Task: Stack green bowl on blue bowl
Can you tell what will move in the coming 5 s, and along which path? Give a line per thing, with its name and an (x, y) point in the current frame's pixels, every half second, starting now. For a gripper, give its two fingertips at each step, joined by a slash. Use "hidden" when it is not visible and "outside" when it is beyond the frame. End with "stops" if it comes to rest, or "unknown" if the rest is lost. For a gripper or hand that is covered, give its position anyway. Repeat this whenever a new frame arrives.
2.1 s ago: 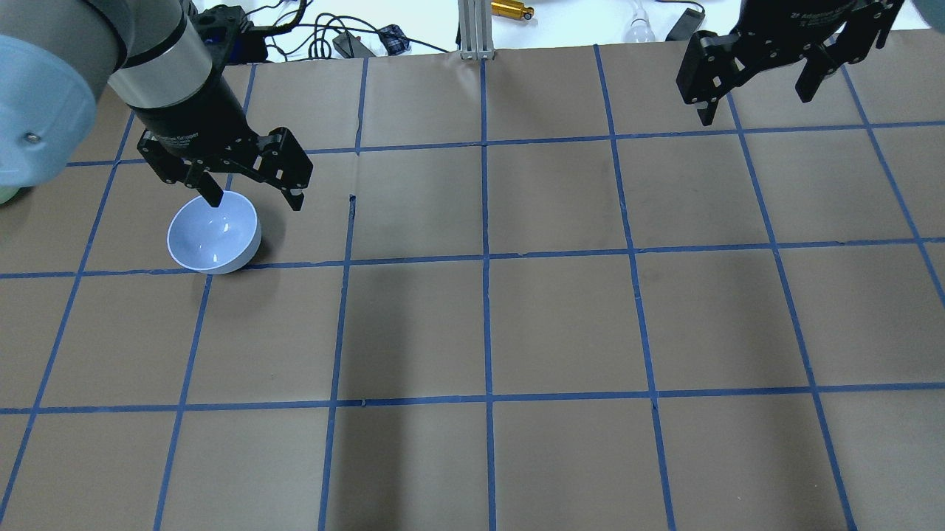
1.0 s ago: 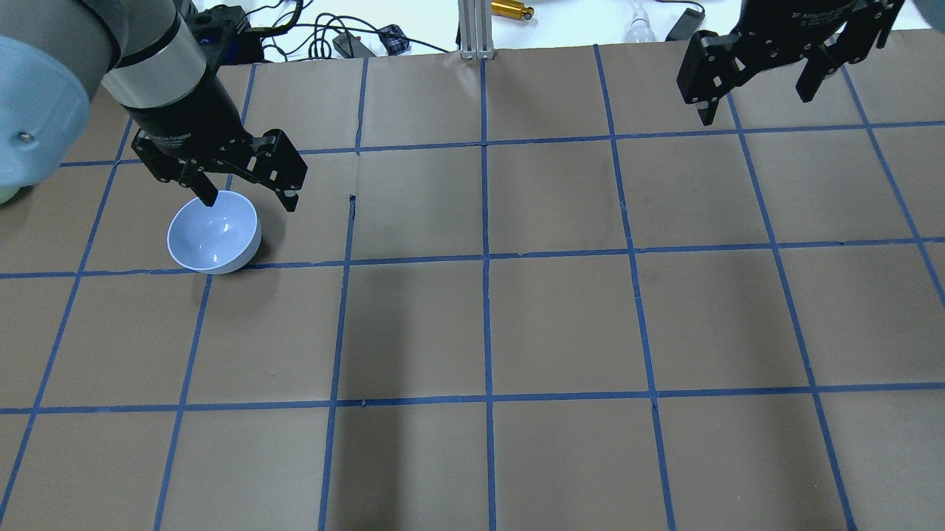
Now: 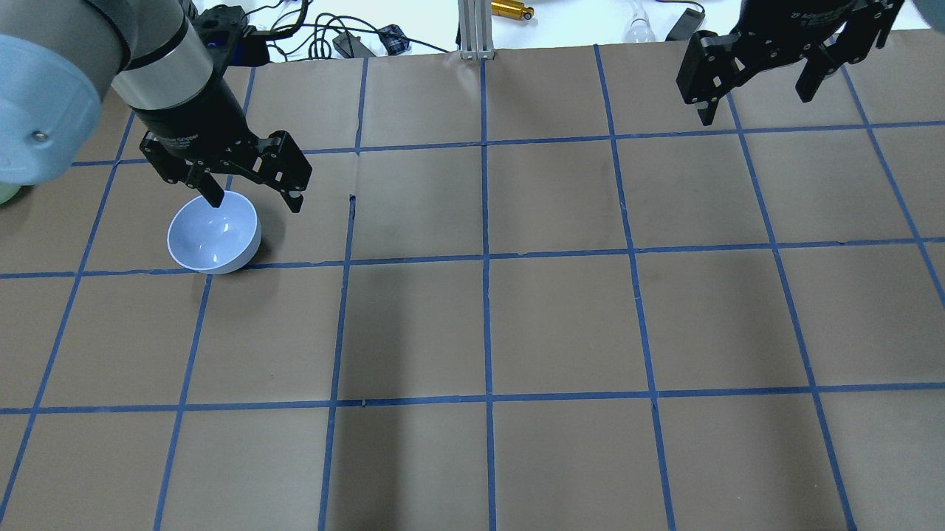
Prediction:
left gripper: (217, 205)/(297, 209) (148, 189)/(218, 203) (79, 172)/(139, 197) (12, 165)/(61, 191) (0, 167)/(6, 193) outside outside outside outside outside outside

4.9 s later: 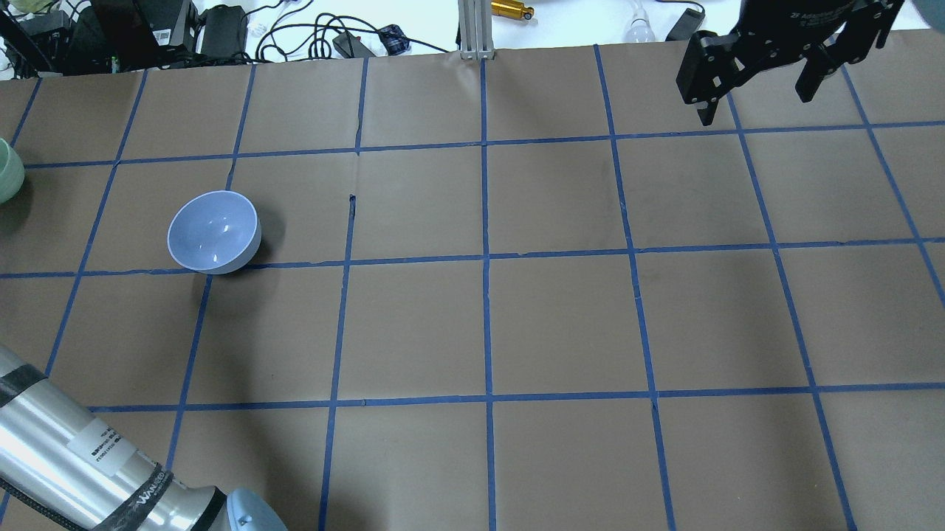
green bowl: (0, 173) (0, 173) (0, 173) (0, 174) (0, 176) (0, 175) (0, 166) (0, 146) (0, 105) (45, 79) (108, 90)
left gripper: outside outside outside outside outside outside outside outside outside (61, 106)/(75, 112) (119, 121)/(132, 126)

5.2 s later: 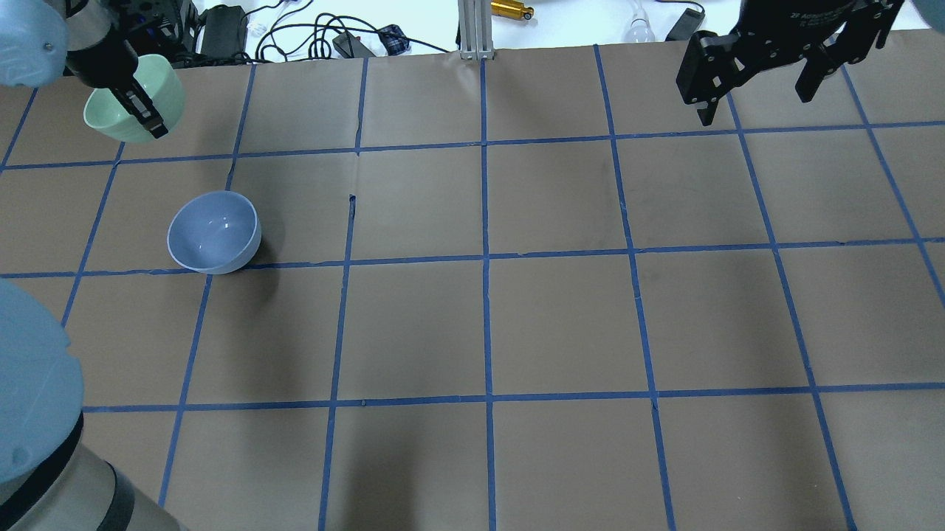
green bowl: (134, 99) (168, 136) (175, 173) (188, 195) (202, 216) (208, 228) stops
left gripper: (151, 128)/(162, 134) (195, 161)/(204, 168) (208, 200)/(217, 203) (214, 218)/(223, 218) (220, 237)/(229, 234) (216, 232)/(237, 236) (202, 203)/(246, 223) (206, 189)/(263, 205) (214, 177)/(280, 184) (222, 171)/(296, 174) (214, 184)/(293, 187)

